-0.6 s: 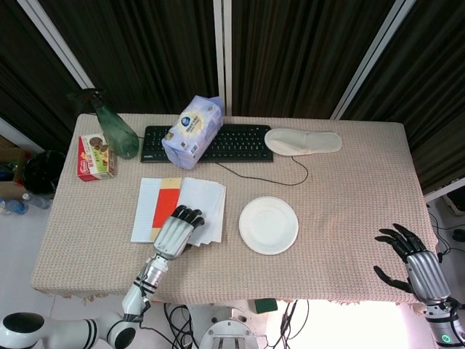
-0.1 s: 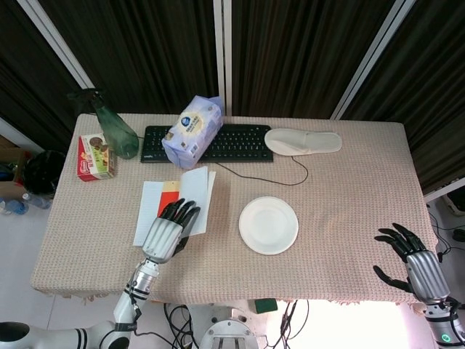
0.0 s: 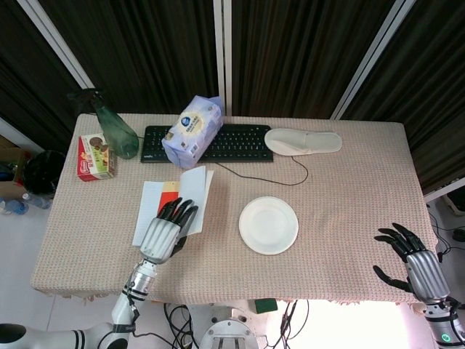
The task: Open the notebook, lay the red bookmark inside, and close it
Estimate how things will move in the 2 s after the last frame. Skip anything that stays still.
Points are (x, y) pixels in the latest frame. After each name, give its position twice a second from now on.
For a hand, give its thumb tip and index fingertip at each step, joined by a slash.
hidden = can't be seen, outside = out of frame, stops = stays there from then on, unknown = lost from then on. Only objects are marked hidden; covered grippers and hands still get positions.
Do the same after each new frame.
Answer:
cream notebook: (173, 207) (166, 208) (161, 210) (159, 214) (159, 215)
left robot hand: (187, 236)/(198, 207) (180, 241)/(186, 207) (164, 232)/(159, 197) (143, 230)/(136, 196) (102, 219)/(96, 182)

